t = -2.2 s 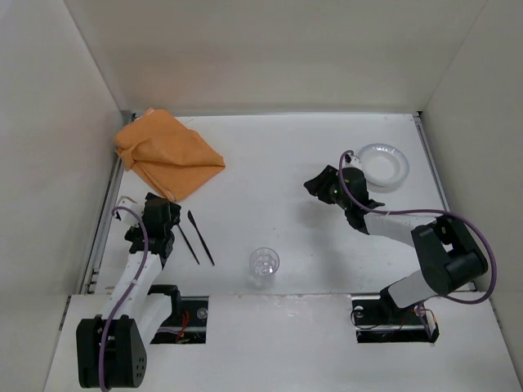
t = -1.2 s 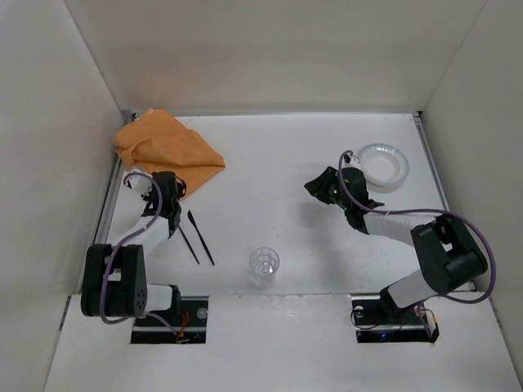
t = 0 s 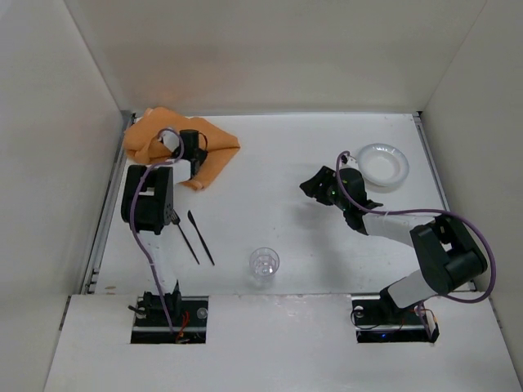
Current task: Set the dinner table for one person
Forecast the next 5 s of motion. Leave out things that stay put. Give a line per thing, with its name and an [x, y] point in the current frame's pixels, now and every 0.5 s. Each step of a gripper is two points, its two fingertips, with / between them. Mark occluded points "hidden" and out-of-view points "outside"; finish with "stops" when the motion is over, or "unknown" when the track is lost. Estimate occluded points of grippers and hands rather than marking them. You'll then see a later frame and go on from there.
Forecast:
orange cloth placemat: [179, 147] [183, 147] [185, 147] [195, 150] [212, 156] [217, 160] [224, 164] [226, 169] [226, 171] stops
left gripper: [197, 154]/[203, 157] [224, 153]/[233, 157] [236, 152]/[244, 157] [242, 159]/[248, 163] [242, 167]/[249, 172] [239, 175]/[246, 182] [249, 183]/[254, 189] [250, 190]/[256, 197] [238, 196]/[244, 203] [231, 197]/[237, 204] [228, 199]/[234, 207]
right gripper: [300, 186]/[309, 196] [300, 186]/[309, 196] [301, 185]/[310, 195] [301, 184]/[310, 195] [295, 190]/[304, 200] [276, 195]/[287, 204] [264, 197]/[276, 206] [265, 197]/[277, 206] [261, 200]/[272, 209] [252, 203]/[264, 213] [247, 205]/[260, 216]

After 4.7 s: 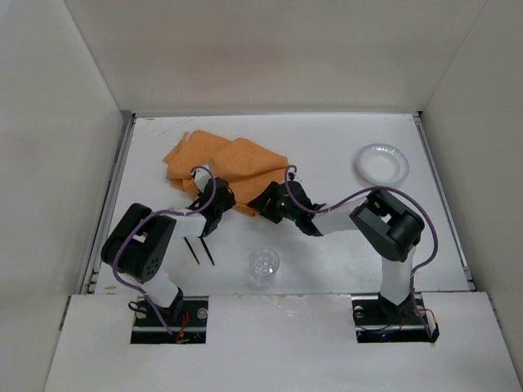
orange cloth placemat: [226, 171] [226, 174] [238, 181] [240, 182] [239, 182] [247, 186] [252, 189] [253, 134] [256, 110] [266, 165] [268, 165]
left gripper: [230, 196]/[235, 203] [227, 202]/[232, 209] [227, 174]/[244, 201] [246, 152]/[266, 159] [256, 153]/[273, 155] [256, 149]/[263, 150] [249, 165]/[254, 166] [215, 96]/[220, 94] [187, 119]/[191, 125] [163, 169]/[193, 183] [200, 180]/[215, 196]
right gripper: [248, 204]/[261, 215] [247, 206]/[260, 216] [267, 213]/[273, 218] [269, 213]/[274, 217] [267, 214]/[273, 219] [279, 214]/[284, 218] [285, 217]/[290, 221] [296, 123]/[300, 129] [317, 132]/[319, 140] [323, 177]/[316, 202] [333, 197]/[331, 206]

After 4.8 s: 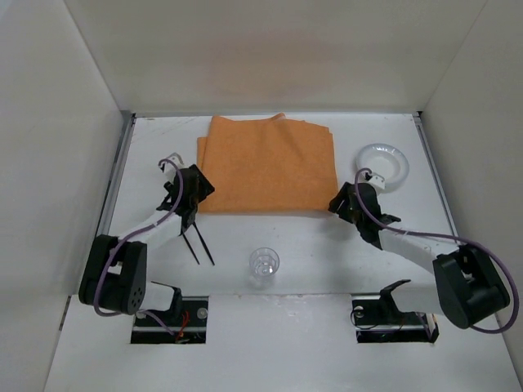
orange cloth placemat: [267, 165] [270, 164] [280, 172] [282, 173] [282, 173] [282, 173] [281, 171] [282, 173] [282, 173] [278, 170] [271, 168]
left gripper: [195, 166]/[214, 190] [210, 205]/[218, 206] [222, 210]/[229, 215] [221, 142]/[234, 166] [223, 129]/[234, 148] [226, 126]/[233, 136] [218, 118]/[224, 123] [214, 113]/[223, 130] [225, 120]/[233, 136] [220, 123]/[226, 130] [209, 122]/[215, 126]
right gripper: [334, 199]/[329, 210] [332, 192]/[335, 198] [344, 212]/[346, 218] [325, 195]/[329, 205] [308, 198]/[312, 208] [295, 204]/[301, 213] [300, 204]/[310, 213] [306, 201]/[317, 212] stops

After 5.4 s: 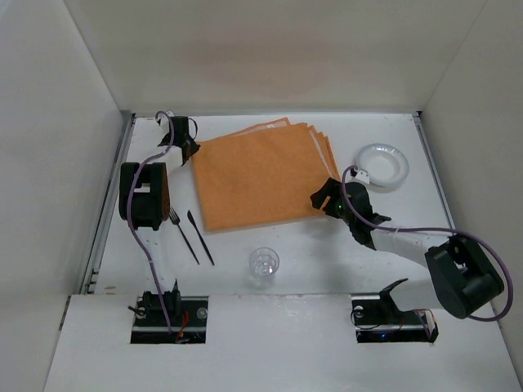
white plate: [382, 165] [382, 165] [382, 165] [382, 165] [382, 165] [382, 165] [382, 165] [383, 165] [369, 154] [313, 152] [260, 178]
left gripper: [194, 144]/[199, 147] [195, 149]/[206, 167] [204, 180]/[218, 195] [206, 212]/[212, 210] [209, 194]/[215, 199] [199, 186]/[221, 200] [187, 197]/[214, 197] stops
right gripper: [311, 197]/[323, 210] [331, 194]/[338, 207] [330, 203]/[335, 212] [326, 214]/[331, 220] [325, 219]/[329, 227] [350, 201]/[355, 212] [378, 180]/[383, 191] [385, 180]/[388, 187] [375, 169]/[378, 176] [324, 163]/[329, 169] [275, 184]/[282, 189]

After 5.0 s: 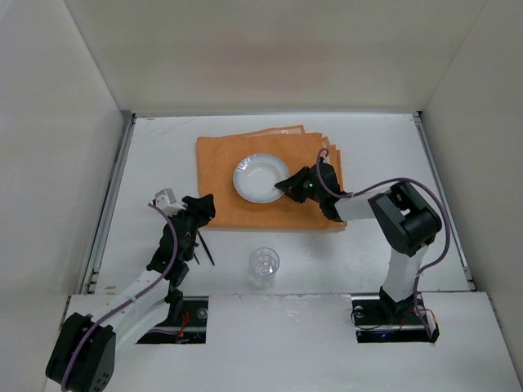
clear glass: [264, 262] [264, 262] [264, 262] [264, 262] [264, 262] [264, 254] [278, 202] [307, 138] [308, 143] stops
left gripper: [186, 198]/[212, 195] [185, 198]/[212, 195] [185, 198]/[212, 195] [186, 198]/[212, 196] [187, 198]/[213, 197] [188, 198]/[214, 197] [189, 198]/[215, 198] [189, 198]/[215, 198] [187, 198]/[213, 198] [184, 199]/[208, 201] [198, 209]/[217, 220]
right gripper: [275, 185]/[282, 189] [271, 182]/[279, 190] [281, 192]/[294, 203] [280, 215]/[293, 229] [263, 241]/[275, 262] [272, 246]/[278, 254] [291, 195]/[295, 203] [317, 135]/[320, 141] [316, 136]/[320, 141] [319, 132]/[329, 137] [302, 190]/[308, 202]

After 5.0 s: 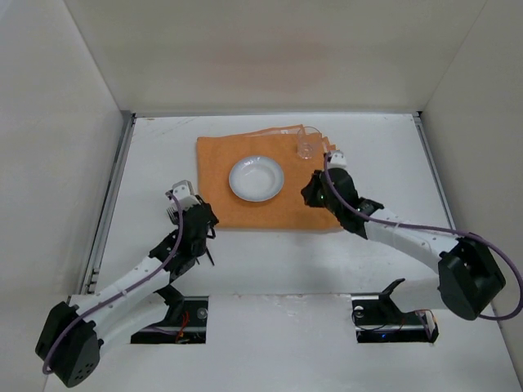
black knife: [201, 238] [201, 238] [201, 238] [201, 237] [206, 230] [245, 198] [296, 177] [297, 180] [294, 183] stops
left gripper: [199, 209]/[217, 220] [196, 238]/[214, 235] [199, 242]/[208, 239] [200, 240]/[205, 239] [204, 233]/[209, 231] [243, 202]/[247, 202] [294, 180]/[299, 180] [294, 184]/[300, 184] [291, 186]/[299, 186] [279, 186]/[291, 188] [226, 193]/[244, 197]
right gripper: [302, 192]/[307, 204] [302, 194]/[310, 208] [301, 195]/[309, 208] [301, 195]/[309, 209] [308, 192]/[315, 206] [319, 190]/[326, 203] [325, 190]/[331, 203] stops

